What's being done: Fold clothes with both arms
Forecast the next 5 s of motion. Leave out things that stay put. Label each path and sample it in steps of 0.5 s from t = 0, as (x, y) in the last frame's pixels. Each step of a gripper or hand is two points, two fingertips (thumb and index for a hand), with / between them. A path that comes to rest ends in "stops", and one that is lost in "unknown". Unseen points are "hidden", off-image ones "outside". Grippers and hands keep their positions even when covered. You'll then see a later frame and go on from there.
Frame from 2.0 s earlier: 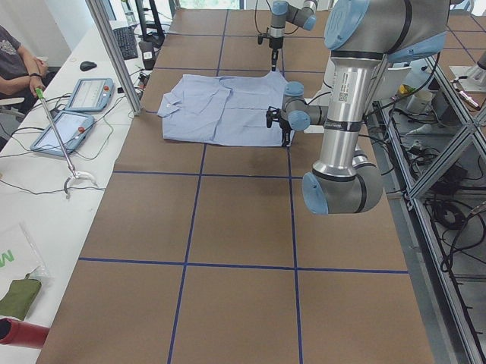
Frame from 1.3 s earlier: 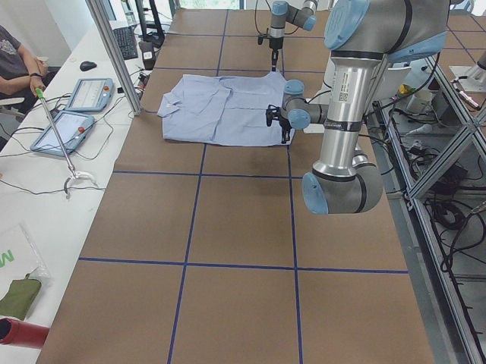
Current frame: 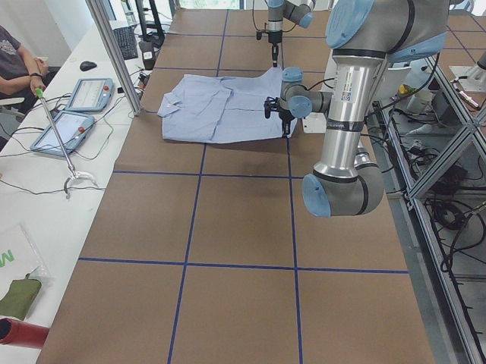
light blue shirt: (227, 108) (227, 108) (228, 108) (228, 108) (229, 107) (229, 105) (236, 103) (242, 102) (246, 101) (239, 106) (232, 109)
robot's left gripper: (284, 138)/(284, 138) (286, 138)/(286, 138) (286, 138)/(286, 138) (286, 138)/(286, 138) (286, 136)/(286, 136) (290, 130)/(290, 130) (297, 122)/(297, 122) (307, 113)/(307, 113) (310, 112)/(310, 112) (294, 114)/(294, 113) (267, 110)/(267, 110)
robot's right gripper: (275, 67)/(275, 67) (273, 63)/(273, 63) (272, 61)/(272, 61) (271, 61)/(271, 61) (270, 59)/(270, 59) (271, 53)/(271, 53) (278, 45)/(278, 45) (285, 42)/(285, 42) (283, 42)/(283, 42) (269, 46)/(269, 46) (251, 48)/(251, 48)

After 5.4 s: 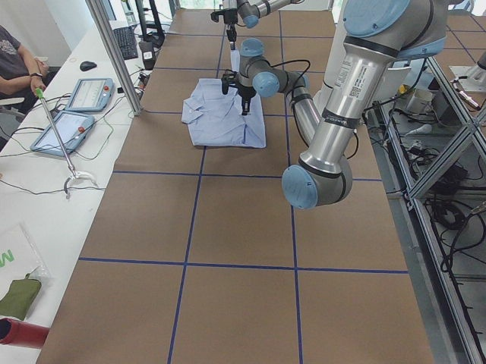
robot's left gripper: (245, 115)/(245, 115) (228, 120)/(228, 120) (211, 128)/(211, 128) (202, 133)/(202, 133) (200, 138)/(200, 137) (200, 139)/(200, 138) (199, 141)/(200, 132) (197, 139)/(199, 123) (199, 136)/(200, 119) stops
robot's right gripper: (234, 50)/(234, 50) (220, 54)/(220, 54) (212, 60)/(212, 60) (208, 63)/(208, 63) (206, 65)/(206, 65) (205, 67)/(205, 67) (204, 68)/(208, 67) (215, 68)/(220, 66) (233, 73)/(237, 71) (240, 76)/(243, 73) (242, 78)/(244, 76)

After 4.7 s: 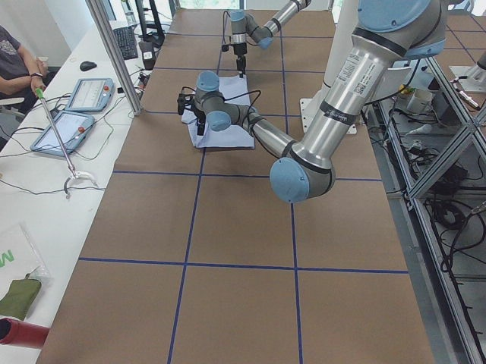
light blue shirt: (220, 112) (220, 112) (220, 112) (220, 112) (220, 112) (221, 111) (222, 110) (233, 105) (247, 100) (260, 94) (263, 93)
hand on the left: (44, 88)/(39, 96) (44, 88)/(39, 96) (44, 88)/(39, 96) (44, 88)/(39, 96) (45, 87)/(39, 95) (45, 87)/(40, 95) (45, 87)/(40, 94) (46, 86)/(42, 93) (47, 84)/(43, 91) (48, 82)/(45, 89) (50, 81)/(47, 87)
robot's left gripper: (199, 134)/(200, 117) (199, 134)/(200, 117) (199, 134)/(200, 117) (199, 135)/(200, 118) (199, 135)/(200, 118) (199, 134)/(200, 117) (199, 134)/(200, 117) (200, 133)/(201, 116) (201, 131)/(202, 114) (204, 129)/(205, 111) (233, 125)/(232, 108)
robot's right gripper: (242, 77)/(244, 75) (240, 77)/(242, 75) (239, 76)/(241, 74) (240, 78)/(242, 76) (240, 76)/(240, 76) (240, 76)/(240, 76) (246, 72)/(246, 72) (271, 65)/(271, 65) (295, 61)/(295, 61) (299, 57)/(299, 57) (274, 46)/(274, 47)

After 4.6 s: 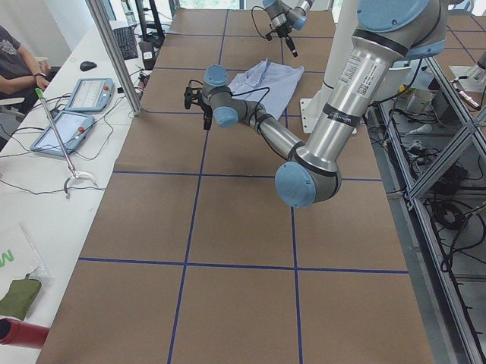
light blue shirt: (263, 93) (263, 93) (263, 93) (263, 93) (263, 93) (263, 93) (263, 93) (262, 94) (257, 96) (249, 100) (241, 103)
hand on the right: (46, 71)/(49, 74) (49, 72)/(54, 72) (53, 73)/(58, 71) stops
robot's left gripper: (206, 128)/(208, 111) (241, 124)/(239, 107) (267, 126)/(261, 112) (274, 132)/(268, 119) (274, 132)/(268, 121) (272, 133)/(267, 123) (270, 132)/(268, 127) (268, 127)/(268, 127) (248, 128)/(248, 128) (216, 125)/(216, 125) (193, 127)/(193, 127)
robot's right gripper: (297, 57)/(296, 56) (268, 42)/(269, 44) (255, 34)/(256, 36) stops

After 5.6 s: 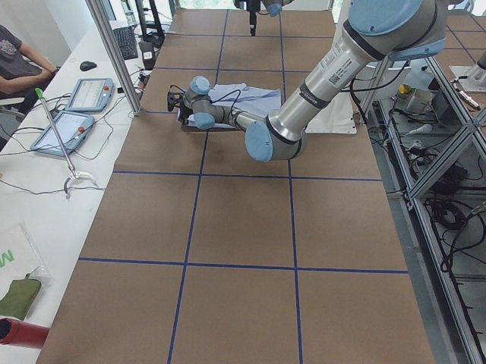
robot's left gripper: (181, 120)/(181, 120) (179, 118)/(179, 117) (177, 123)/(176, 109) (185, 134)/(186, 116) (192, 140)/(194, 123) (193, 141)/(195, 124) (194, 141)/(196, 123) (194, 141)/(196, 123) (195, 140)/(197, 122) stops
robot's right gripper: (252, 34)/(254, 36) (252, 37)/(253, 39) (246, 46)/(247, 46) (240, 65)/(240, 61) (238, 89)/(237, 80) (237, 98)/(235, 87) (239, 101)/(237, 89) (241, 101)/(238, 89) (242, 102)/(240, 90) (243, 102)/(240, 90) (240, 98)/(238, 86)

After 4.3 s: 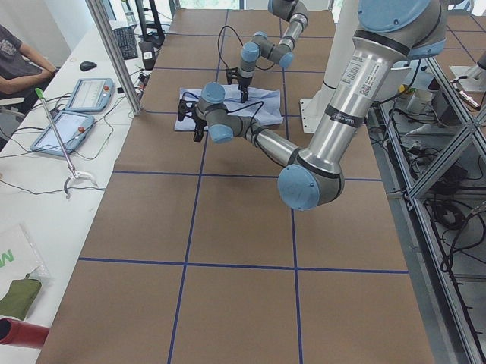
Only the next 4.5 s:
robot's left gripper: (196, 139)/(197, 122) (198, 138)/(199, 121) (198, 138)/(200, 120) (201, 135)/(202, 118) (203, 131)/(204, 113) (204, 128)/(205, 110) (217, 121)/(218, 103) (242, 118)/(240, 101) (260, 123)/(258, 108) (269, 126)/(267, 113)
robot's right gripper: (243, 102)/(240, 90) (241, 100)/(239, 88) (241, 92)/(238, 80) (240, 83)/(237, 71) (234, 77)/(231, 65) (232, 81)/(228, 70) (237, 79)/(233, 70) (238, 73)/(237, 65) stops

